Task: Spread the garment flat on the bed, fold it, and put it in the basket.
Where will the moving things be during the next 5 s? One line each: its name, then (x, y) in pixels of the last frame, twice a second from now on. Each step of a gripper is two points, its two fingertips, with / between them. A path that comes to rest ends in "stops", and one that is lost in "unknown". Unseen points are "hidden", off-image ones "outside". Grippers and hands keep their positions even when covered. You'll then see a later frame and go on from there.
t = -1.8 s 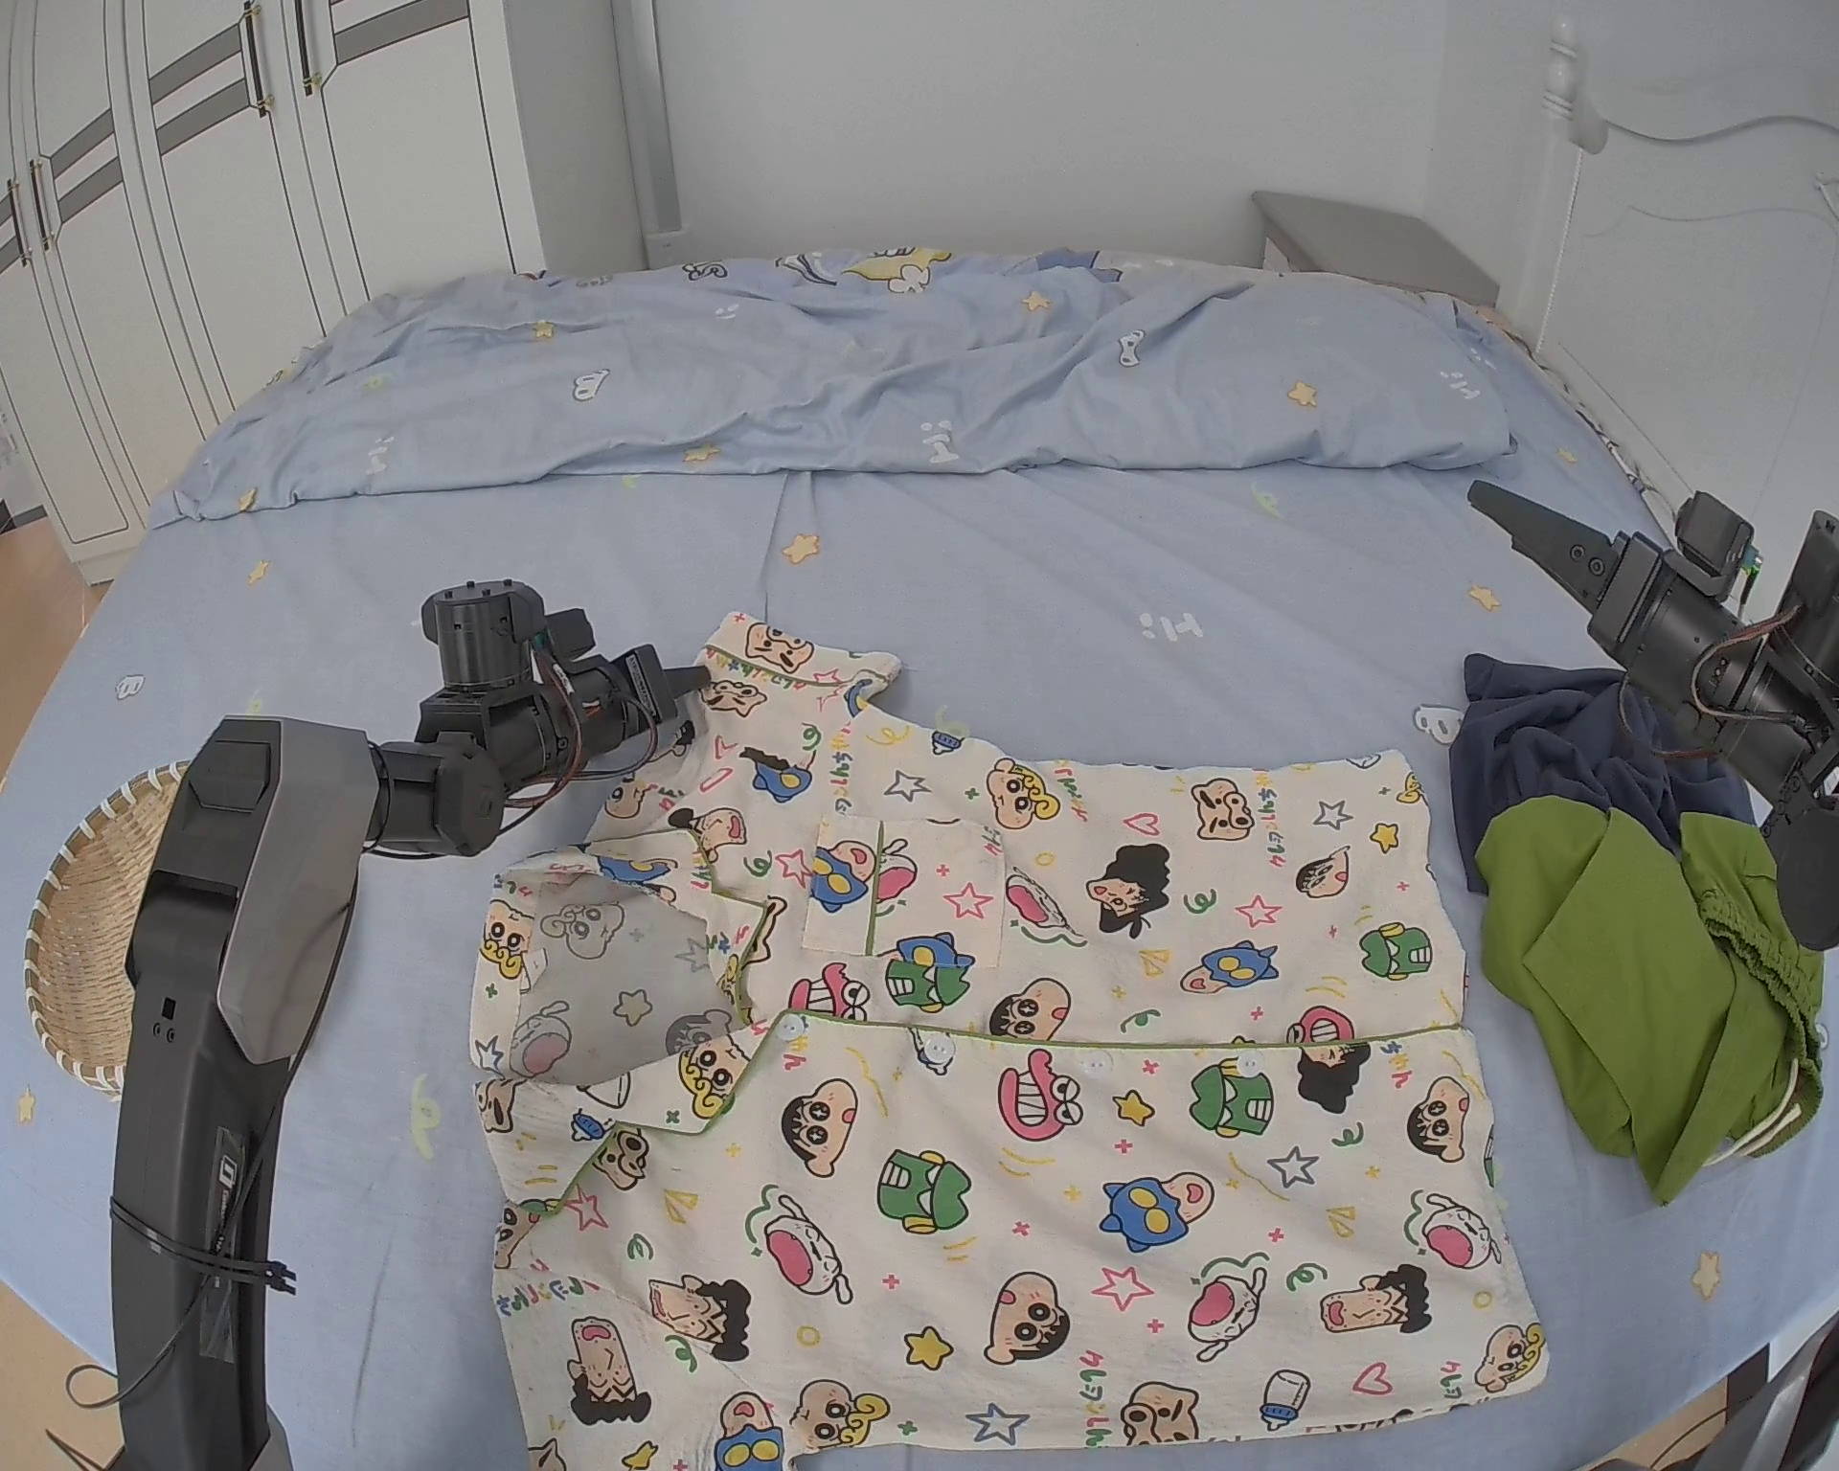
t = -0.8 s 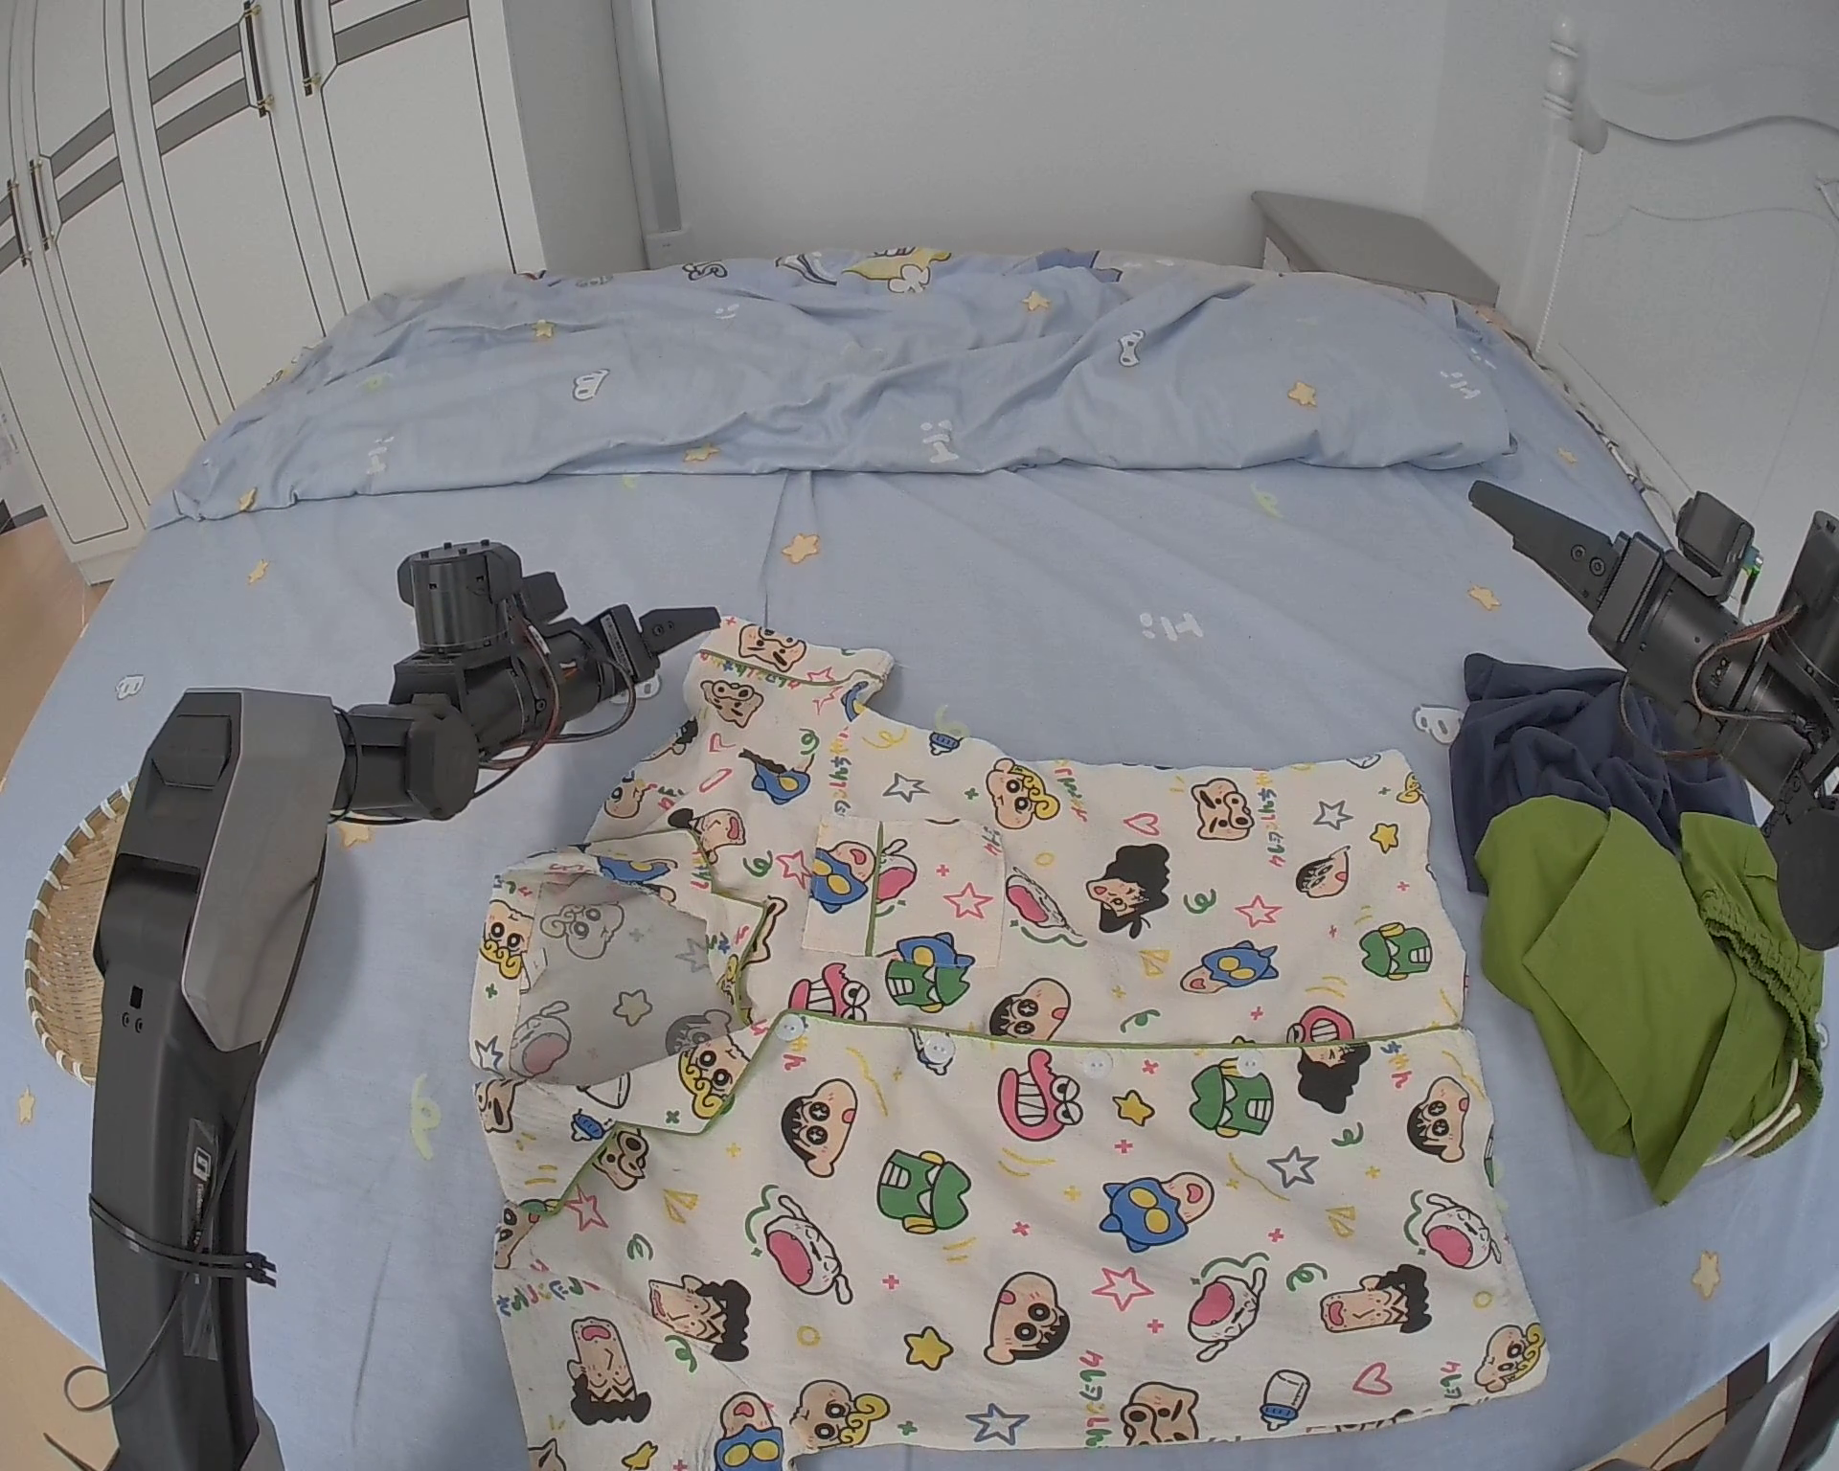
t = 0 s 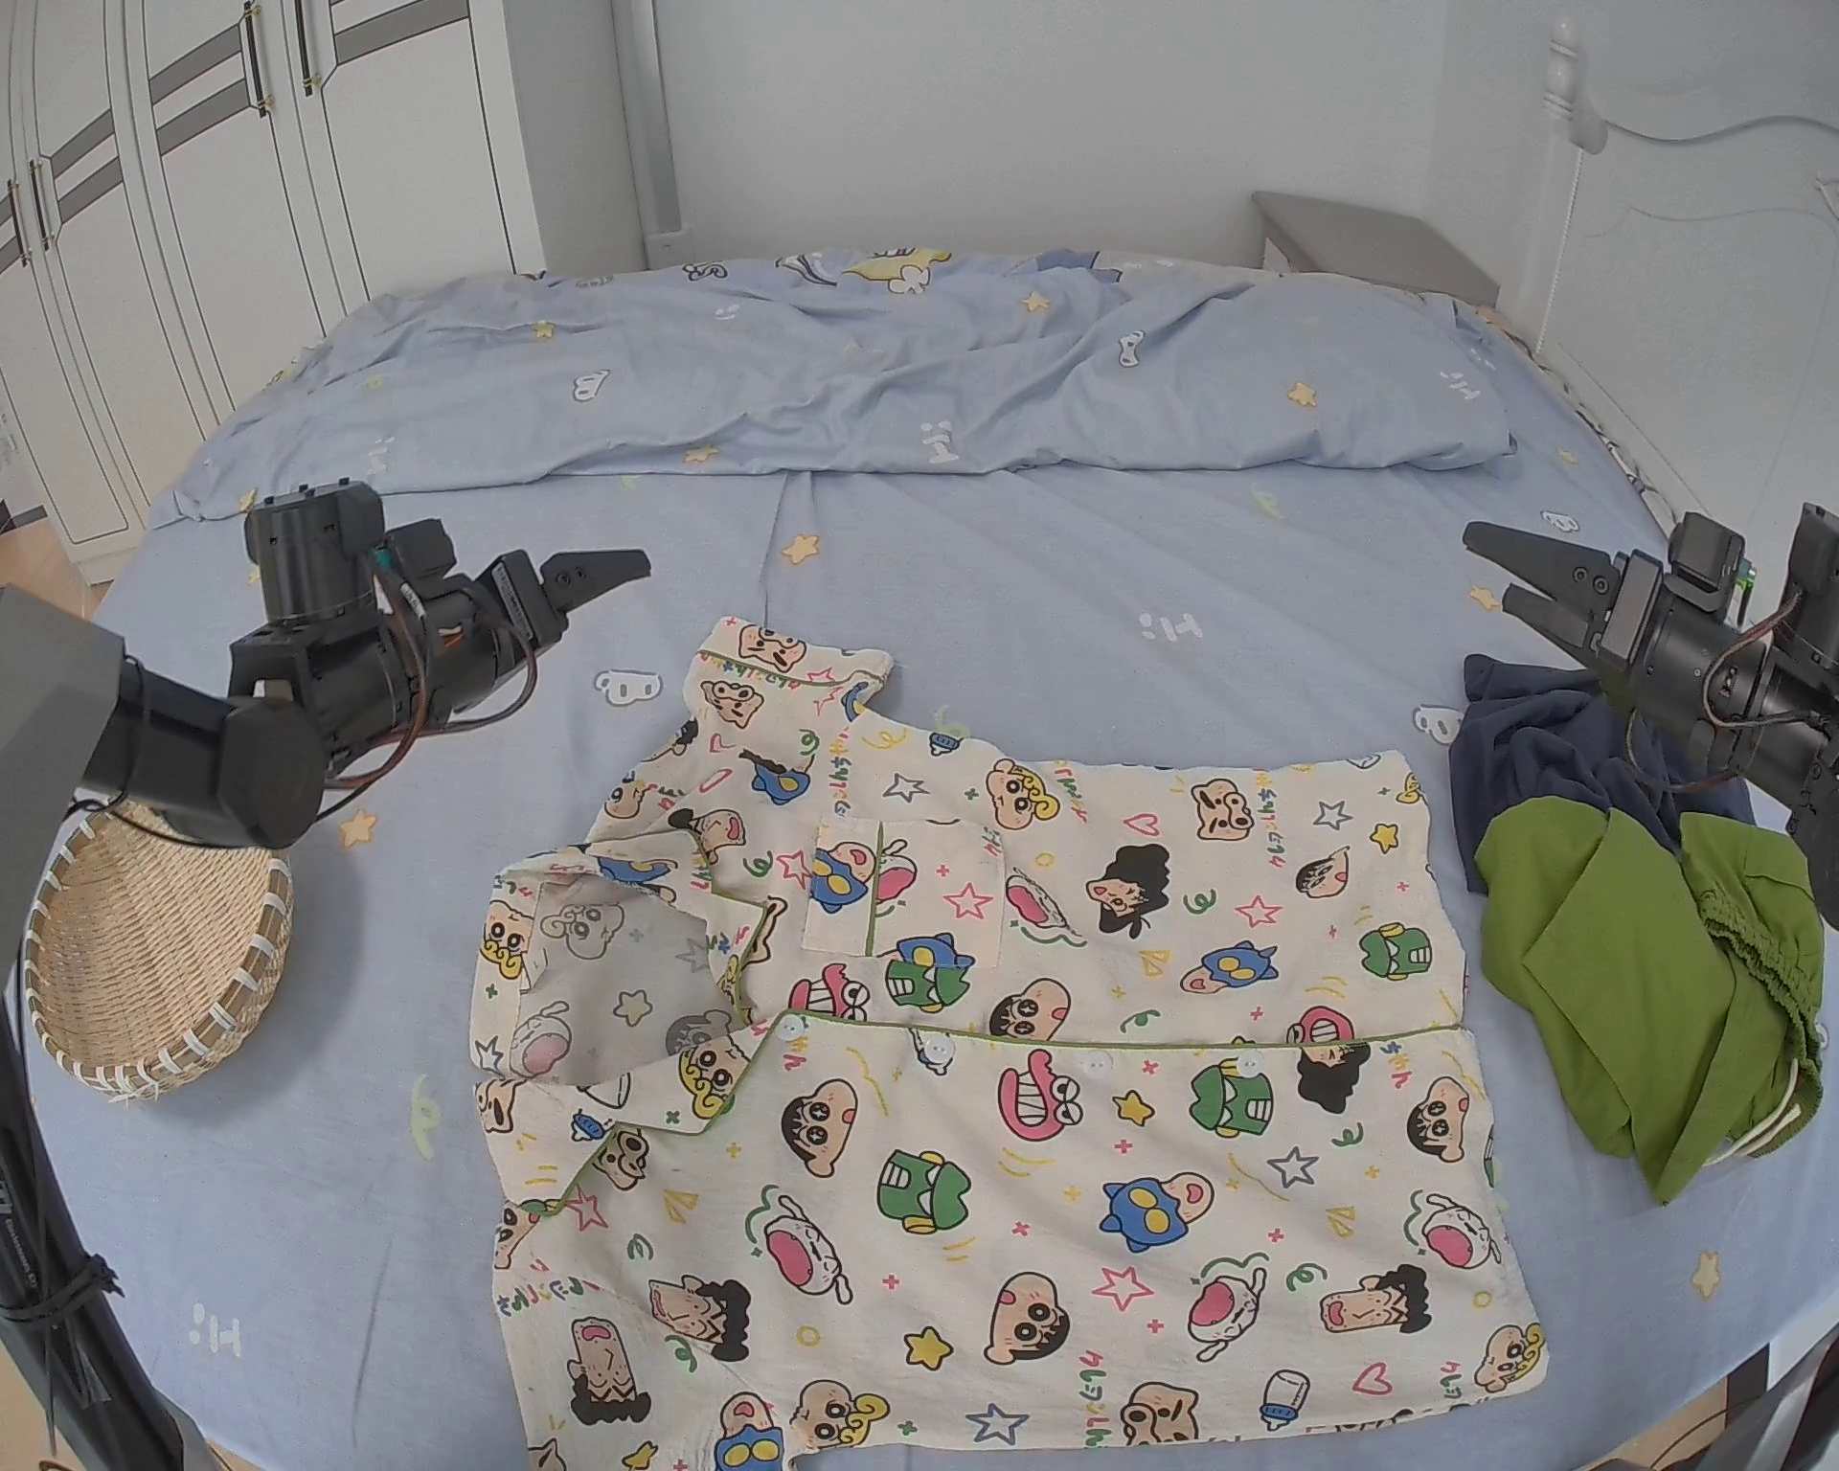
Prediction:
robot's left gripper: (550, 625)/(634, 563) (486, 879)/(565, 822) (483, 1307)/(562, 1330) (470, 1306)/(558, 1363) (485, 1335)/(573, 1383) (509, 1336)/(578, 1372) (537, 1355)/(541, 1357) (502, 1318)/(506, 1320) (495, 1335)/(500, 1337) (468, 1315)/(473, 1316) (467, 1314)/(472, 1316)
robot's right gripper: (1460, 539)/(1499, 597) (1496, 711)/(1533, 782) (1496, 1140)/(1540, 1173) (1521, 1180)/(1559, 1198) (1529, 1194)/(1565, 1206) (1534, 1193)/(1569, 1204) (1523, 1224)/(1562, 1232) (1497, 1283)/(1549, 1298) (1459, 1408)/(1530, 1410) (1449, 1431)/(1531, 1414) (1419, 1415)/(1496, 1392)

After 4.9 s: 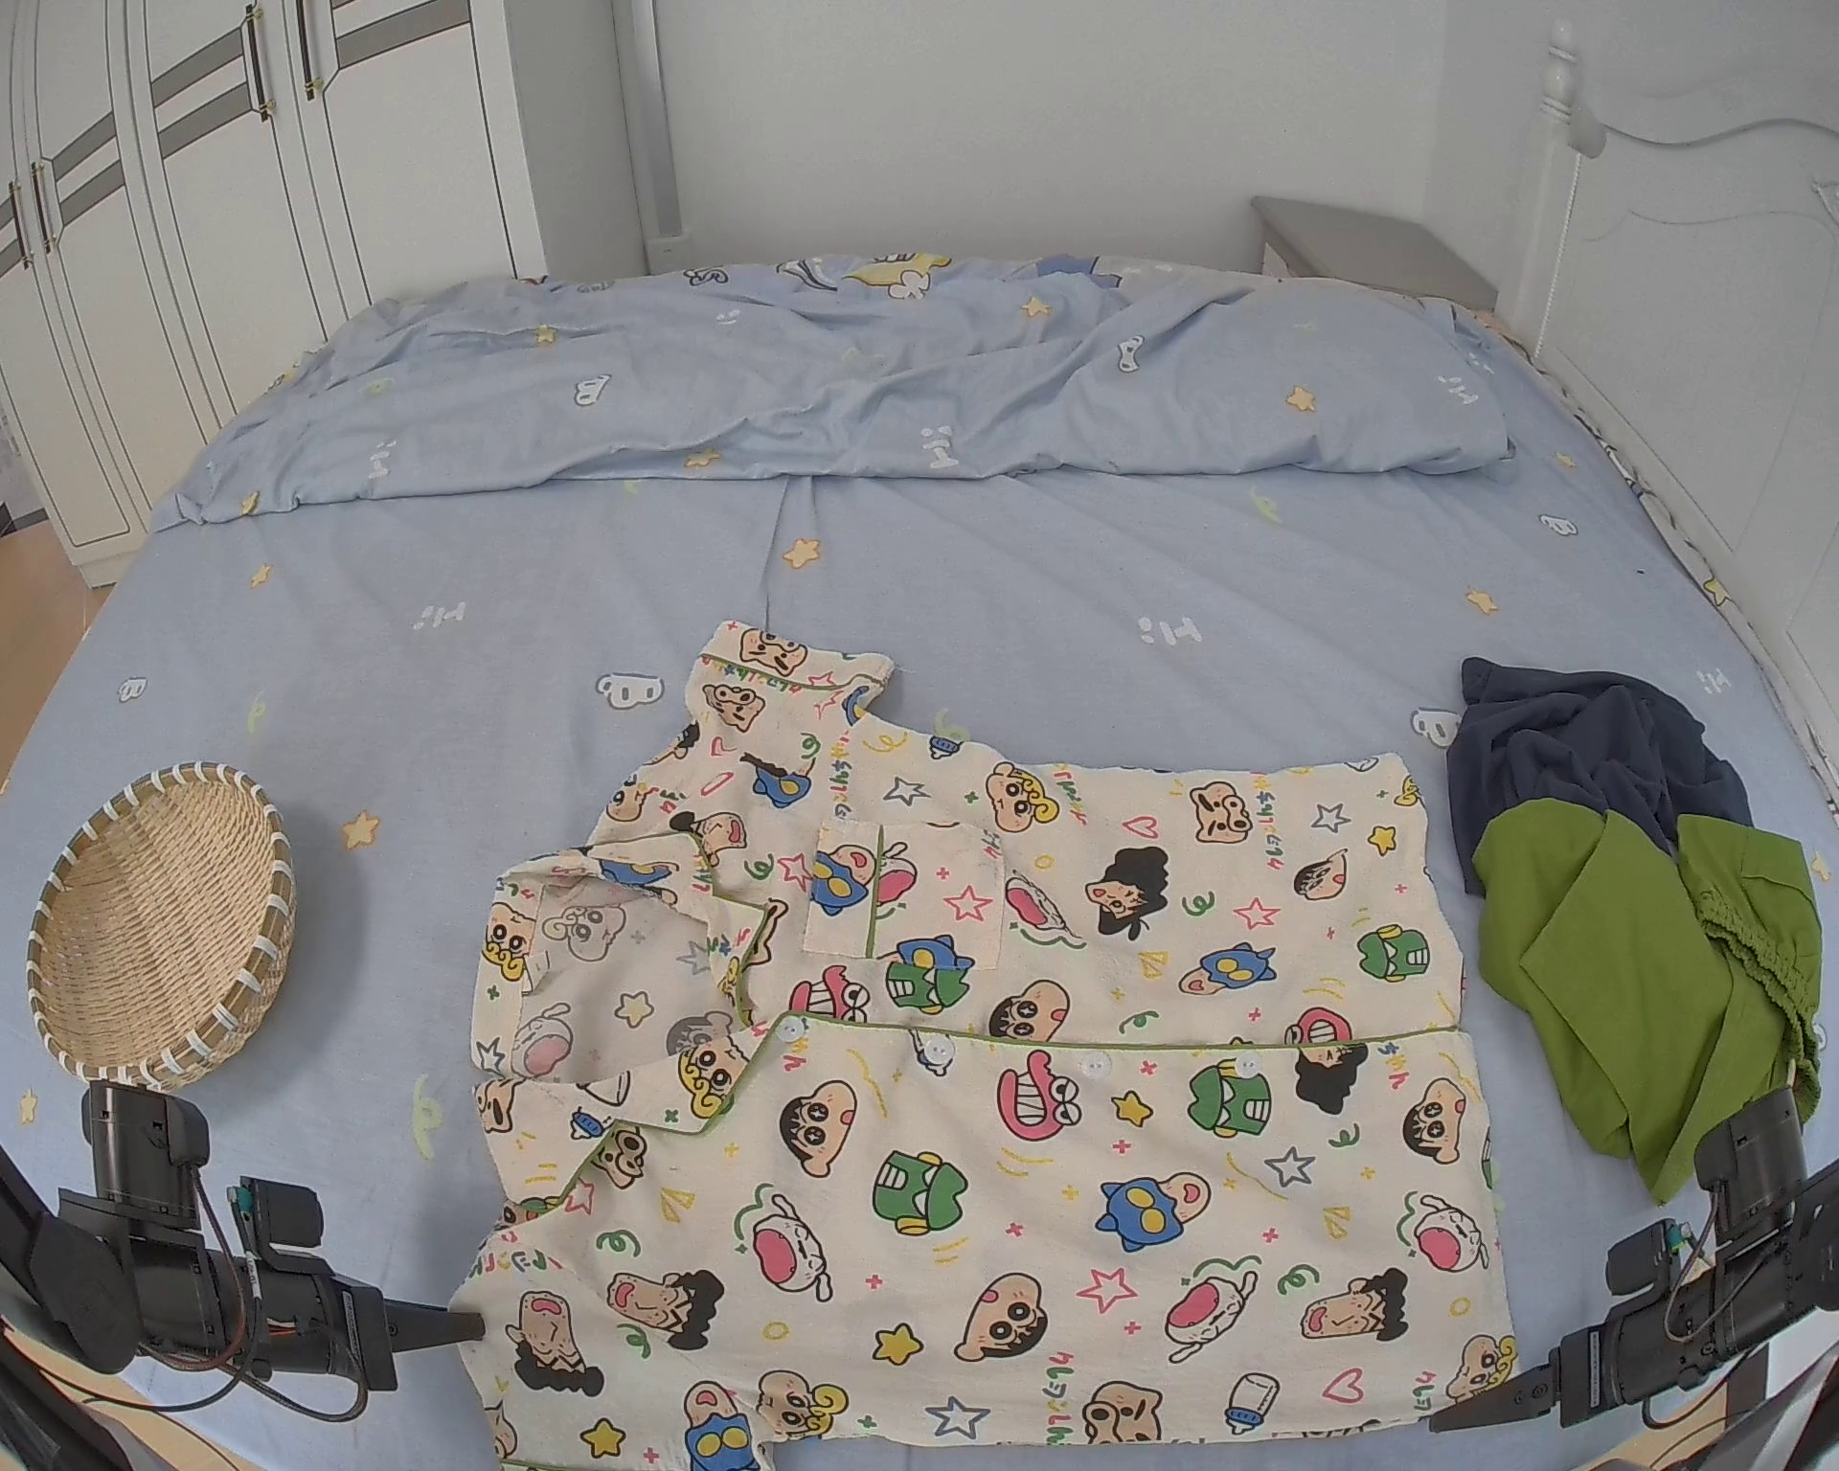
cream cartoon-print pajama shirt: (971, 1089) (971, 1089) (971, 1089) (969, 1087) (967, 1083) (964, 1079) (960, 1064) (961, 1039) (966, 1019) (969, 1001) (971, 983)
robot's left gripper: (468, 1314)/(472, 1316) (466, 1314)/(471, 1316) (466, 1315)/(471, 1317) (467, 1315)/(471, 1317) (465, 1312)/(469, 1314) (454, 1294)/(458, 1296) (454, 1211)/(458, 1212) (463, 1127)/(466, 1127) (468, 1062)/(471, 1062) (476, 1010)/(479, 1010) (481, 959)/(484, 958)
robot's right gripper: (1427, 1424)/(1507, 1400) (1411, 1418)/(1486, 1399) (1446, 1408)/(1464, 1404) (1456, 1403)/(1461, 1402) (1454, 1380)/(1458, 1380) (1467, 1334)/(1470, 1334) (1475, 1279)/(1478, 1279) (1479, 1231)/(1482, 1231) (1475, 1170)/(1478, 1170) (1466, 1119)/(1468, 1119) (1461, 1073)/(1463, 1073)

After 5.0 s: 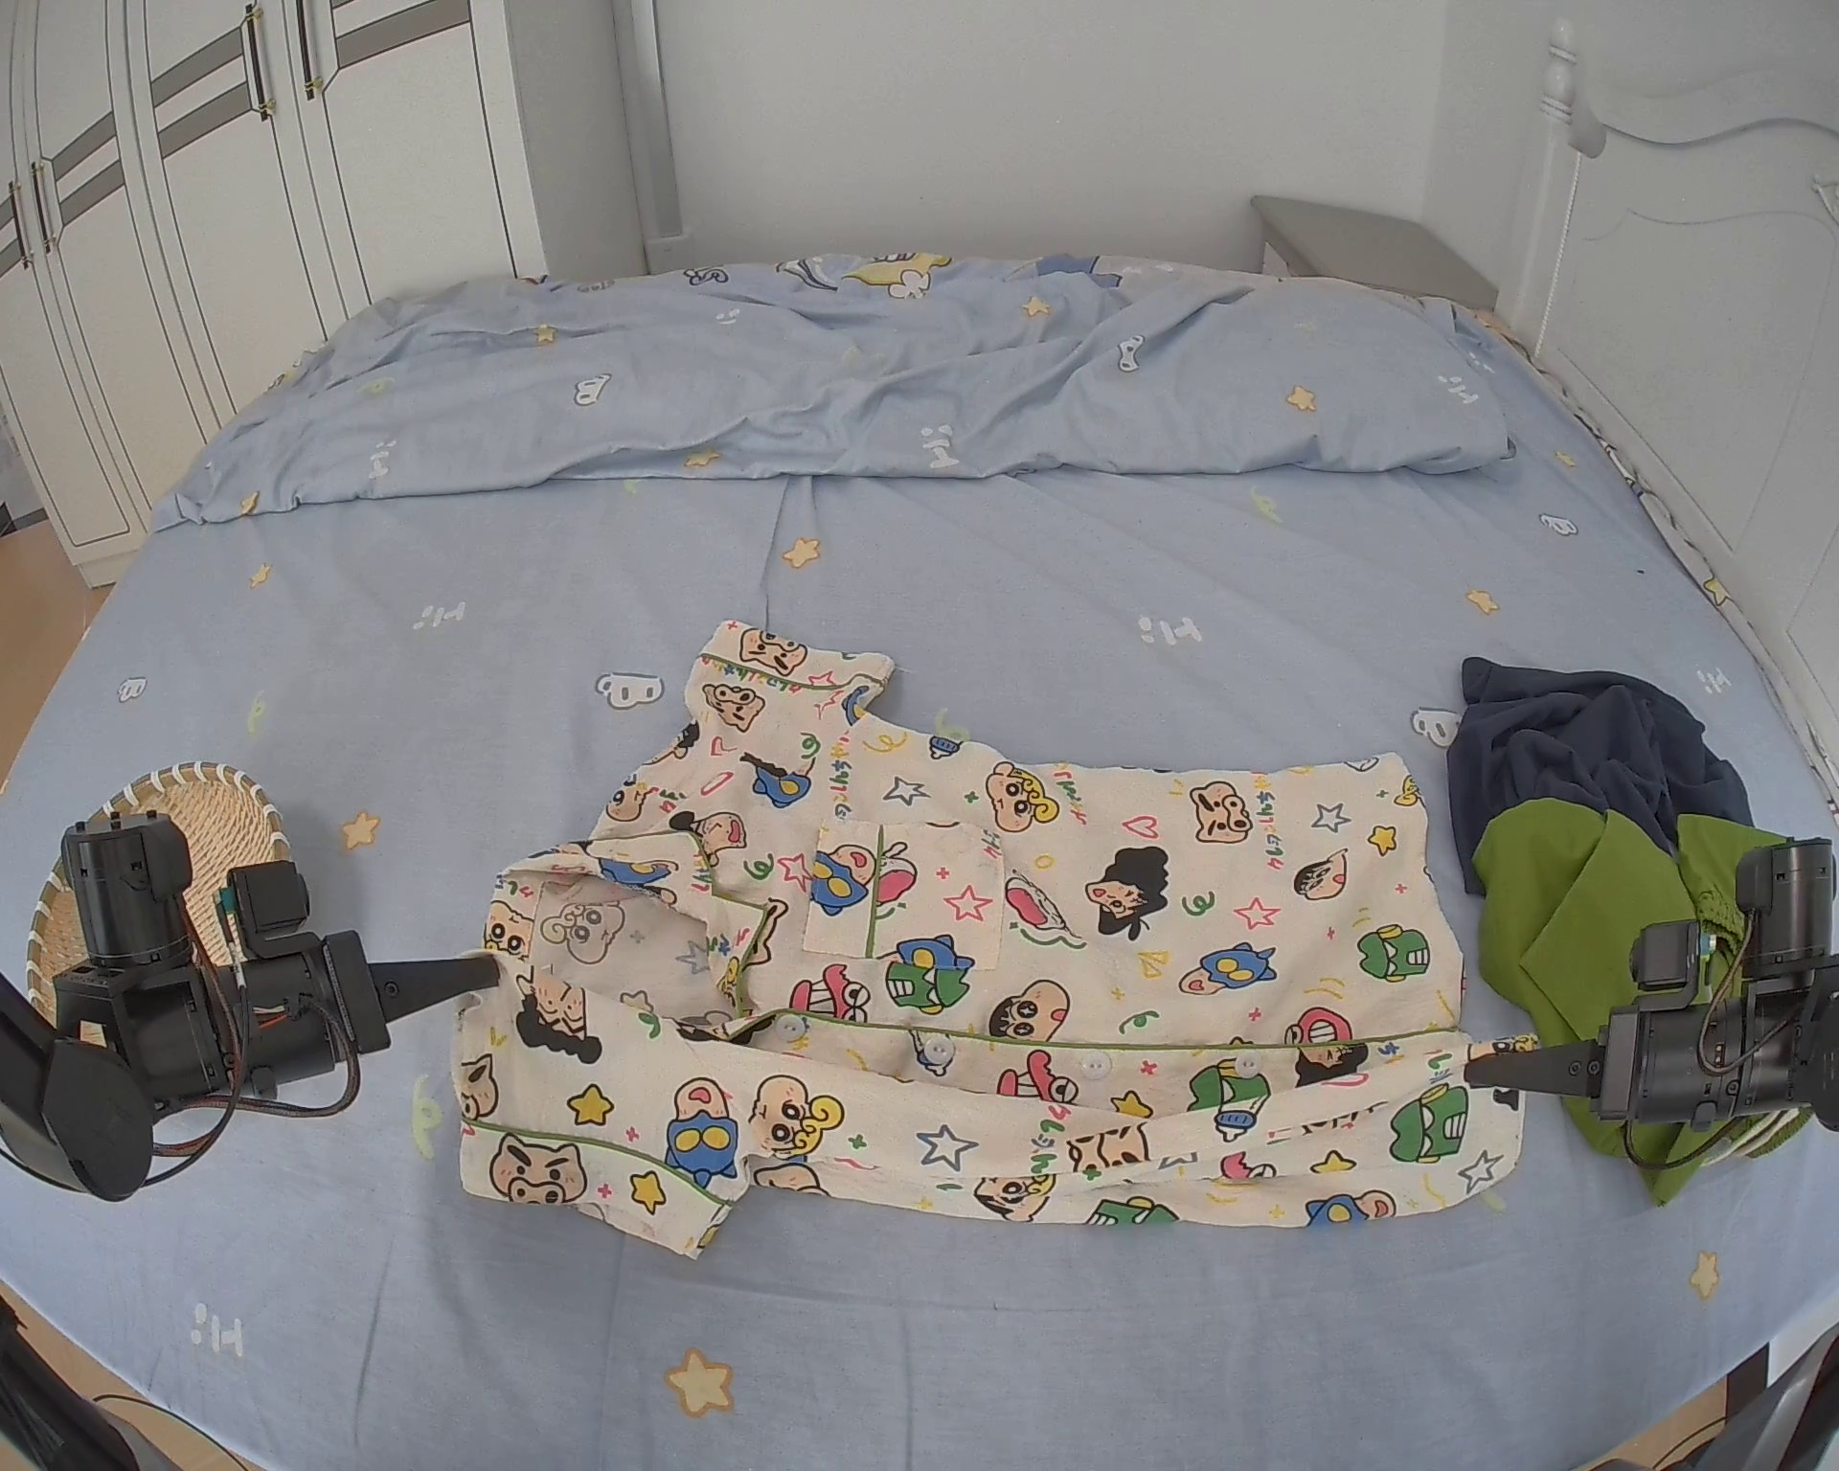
robot's left gripper: (481, 959)/(484, 958) (485, 925)/(488, 923) (496, 943)/(499, 942) (506, 913)/(509, 911) (518, 927)/(527, 923) (501, 898)/(547, 865) (498, 851)/(532, 815) (739, 967)/(837, 963) (848, 978)/(996, 989) (879, 1060)/(1029, 1077) (880, 1097)/(1029, 1120)
robot's right gripper: (1461, 1073)/(1463, 1073) (1456, 1064)/(1458, 1064) (1472, 1034)/(1474, 1035) (1469, 1027)/(1471, 1028) (1463, 1030)/(1470, 1031) (1445, 1032)/(1480, 1036) (1435, 1011)/(1462, 1005) (1357, 913)/(1399, 875) (1461, 774)/(1494, 764) (1509, 739)/(1535, 736) (1509, 741)/(1536, 737)

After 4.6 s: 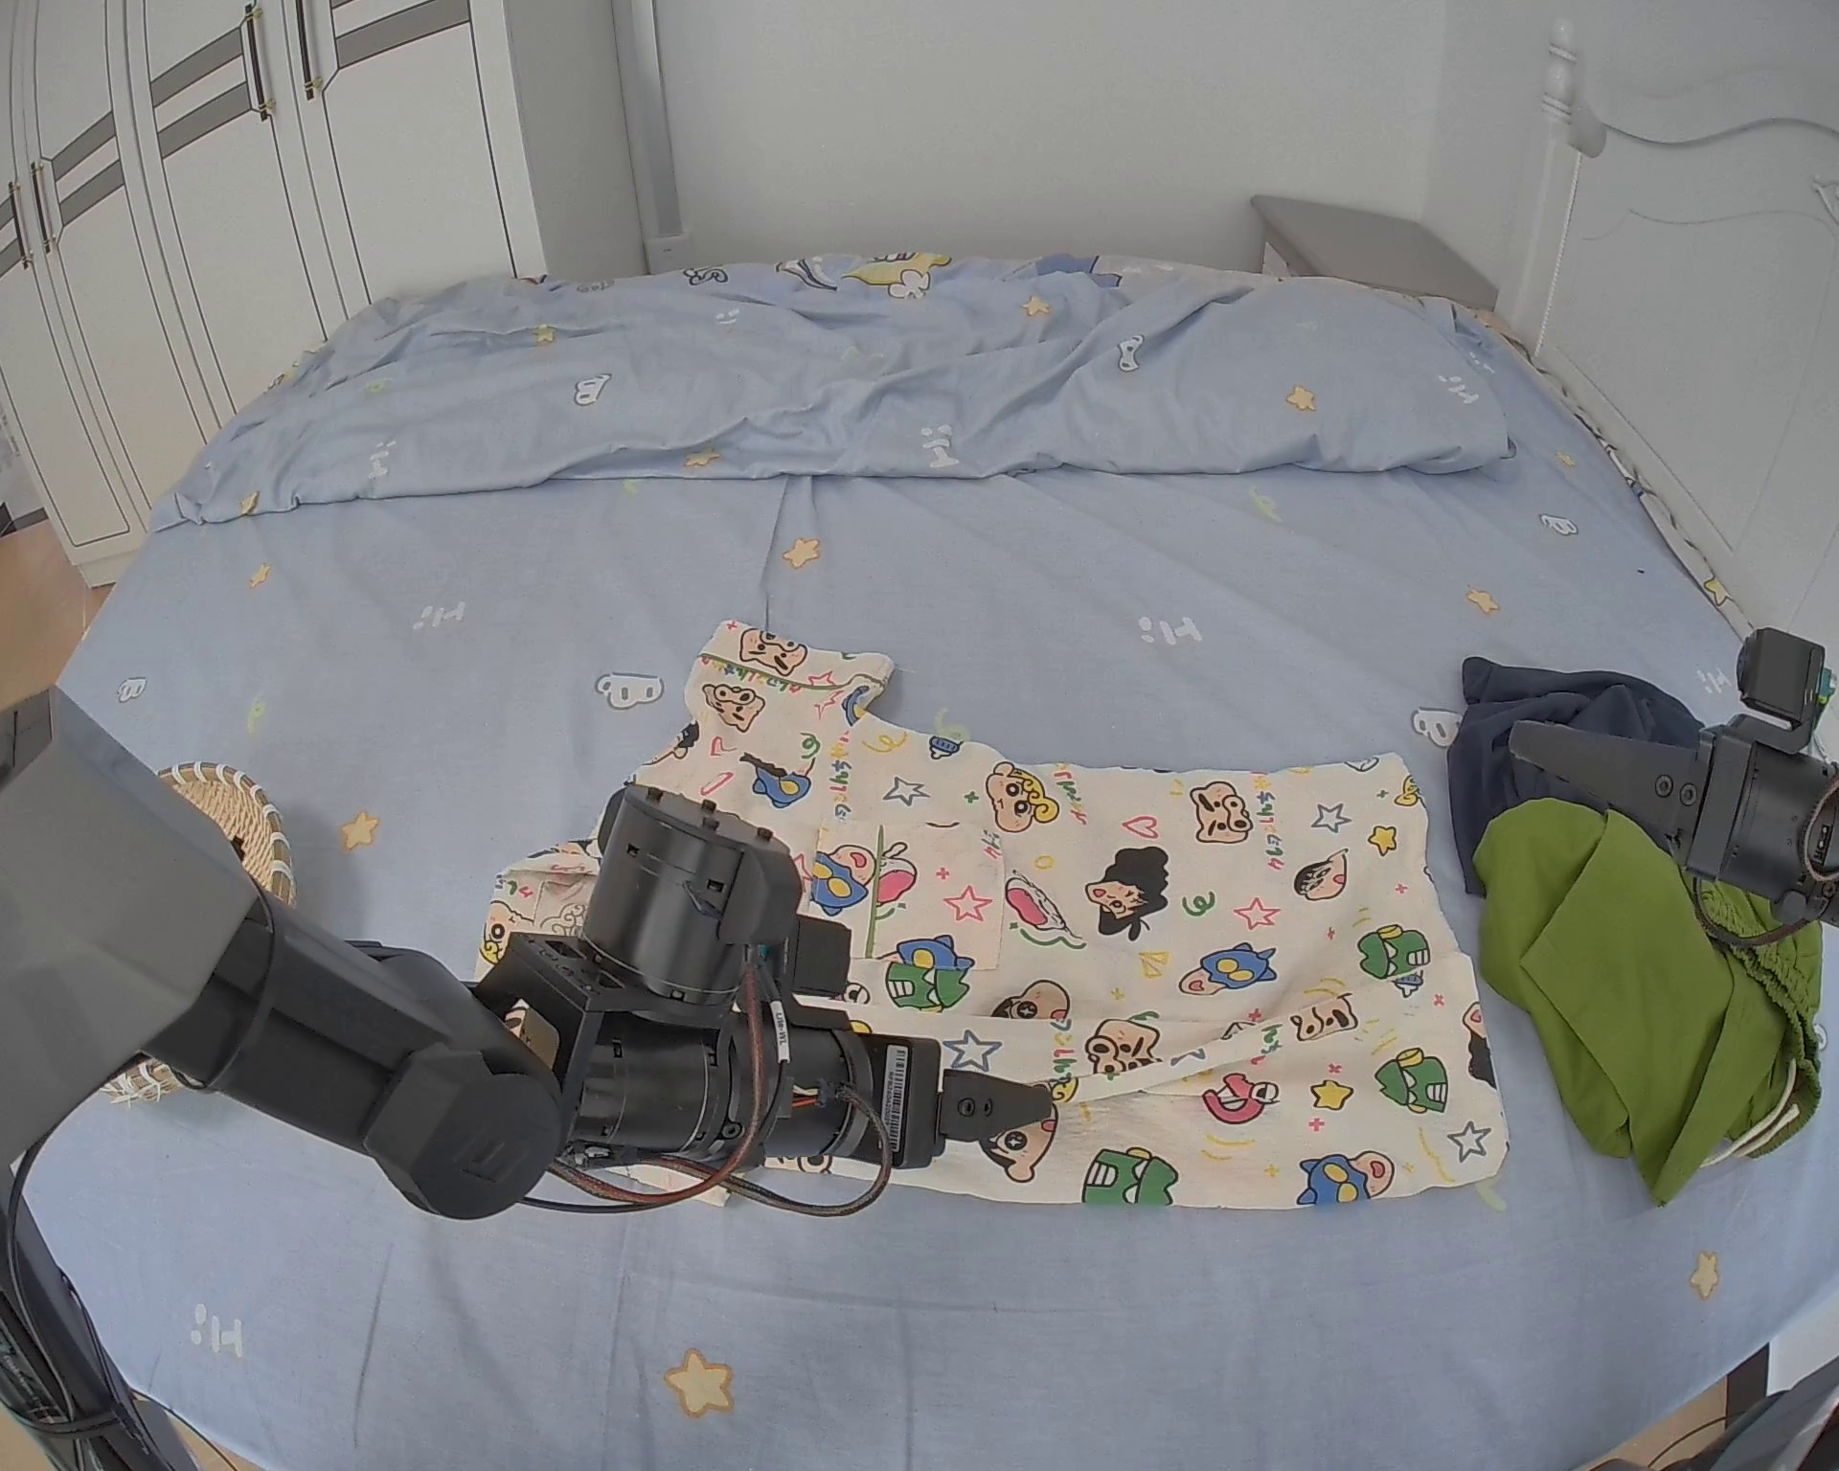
robot's left gripper: (883, 1072)/(1033, 1092) (875, 1104)/(1023, 1130) (853, 1058)/(1002, 1076) (857, 969)/(1001, 974) (864, 971)/(1005, 976) (875, 1012)/(1018, 1026) (806, 960)/(939, 979) (797, 920)/(924, 902) (509, 953)/(565, 892) (415, 1000)/(464, 966) (484, 987)/(529, 958)
robot's right gripper: (1509, 739)/(1536, 735) (1509, 742)/(1535, 737) (1506, 746)/(1532, 741) (1505, 748)/(1531, 742) (1506, 746)/(1532, 741) (1508, 745)/(1534, 739) (1518, 737)/(1542, 732) (1517, 773)/(1536, 781) (1499, 874)/(1508, 890) (1502, 897)/(1506, 908) (1513, 894)/(1513, 902)

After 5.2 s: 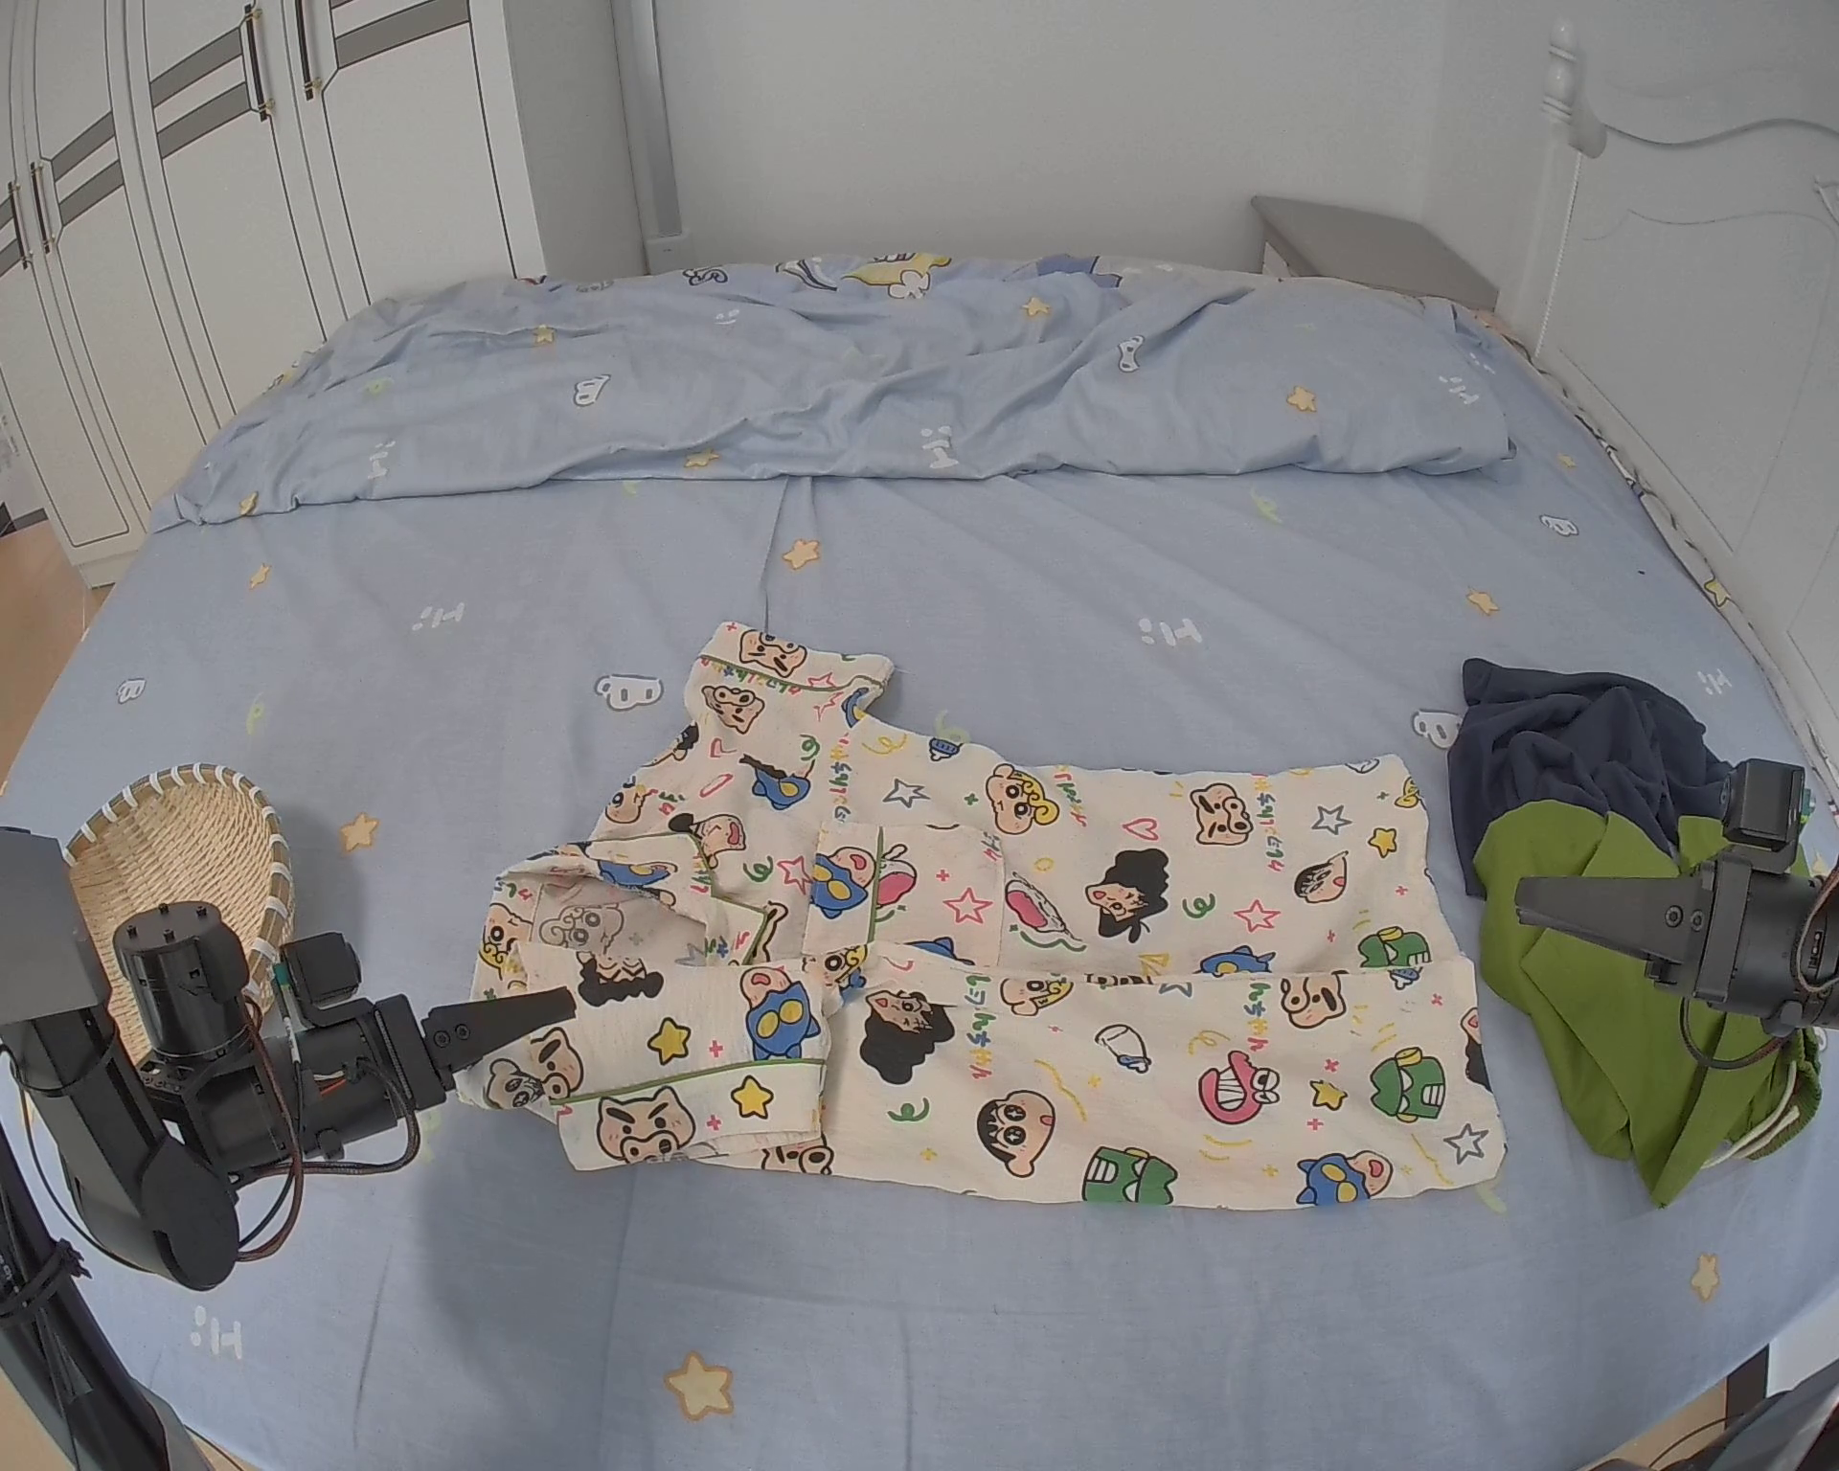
robot's left gripper: (510, 1018)/(557, 993) (504, 1030)/(551, 1008) (519, 1065)/(573, 1059) (528, 1081)/(585, 1069) (523, 1082)/(580, 1069) (528, 1098)/(586, 1084) (482, 1066)/(538, 1048) (420, 1030)/(473, 1001) (443, 1073)/(500, 1050) (473, 1090)/(528, 1064) (487, 1071)/(526, 1026)

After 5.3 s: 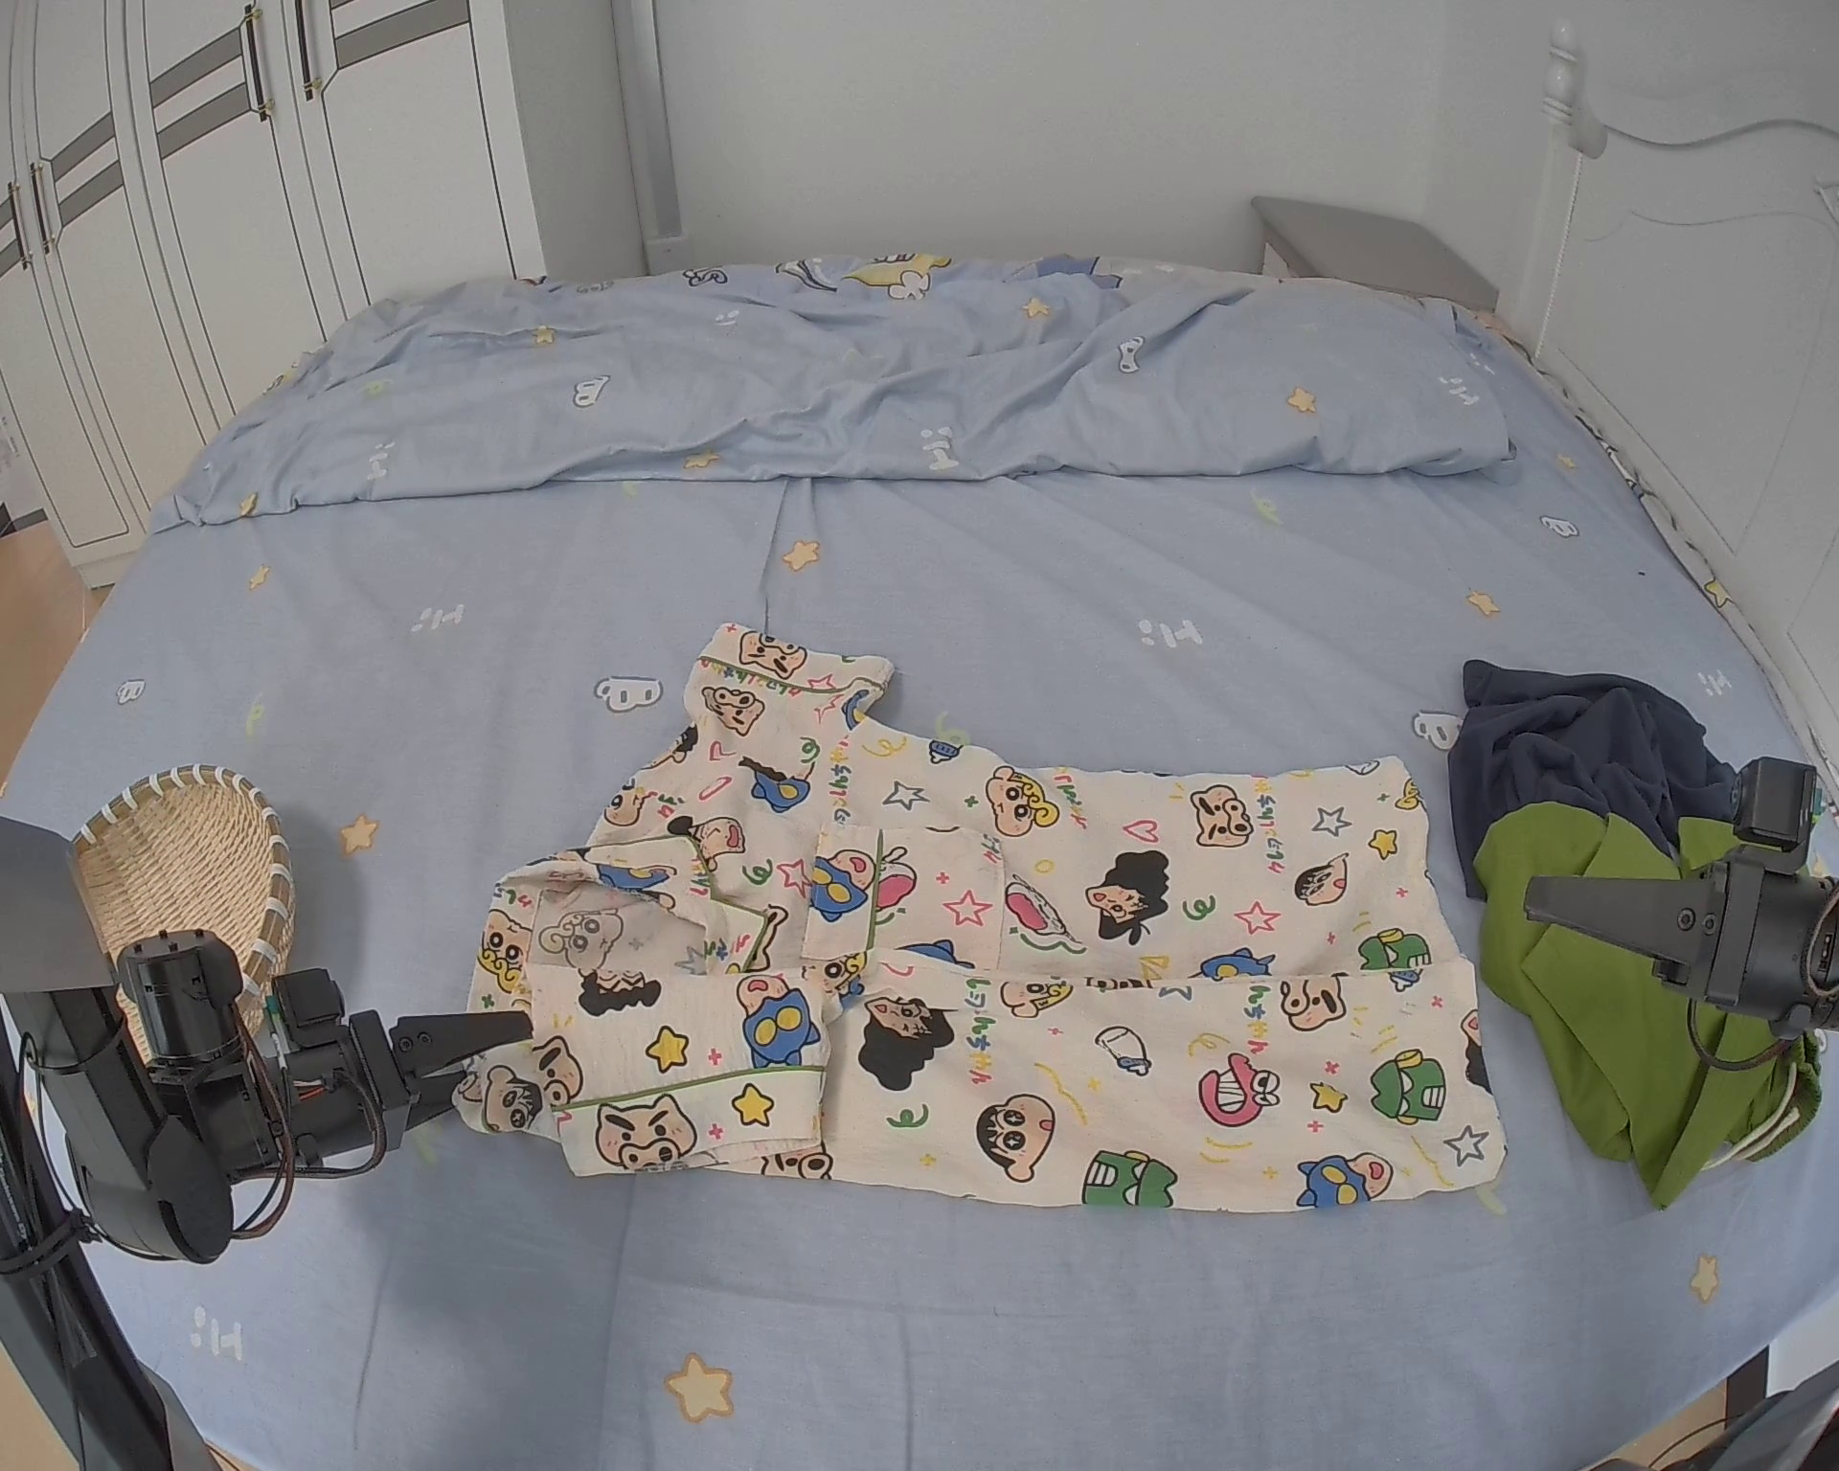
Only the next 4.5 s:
robot's left gripper: (488, 1066)/(516, 1017) (473, 1078)/(498, 1022) (501, 1092)/(519, 1027) (493, 1066)/(503, 992) (492, 1040)/(493, 1031) (473, 1027)/(473, 1023) stops
robot's right gripper: (1523, 894)/(1521, 898) (1524, 893)/(1522, 897) (1526, 892)/(1523, 895) (1528, 890)/(1525, 893) (1528, 890)/(1525, 892) (1508, 951)/(1511, 954) (1470, 1081)/(1501, 1079) (1475, 1097)/(1510, 1114) (1452, 1114)/(1489, 1137) (1424, 1123)/(1461, 1145)

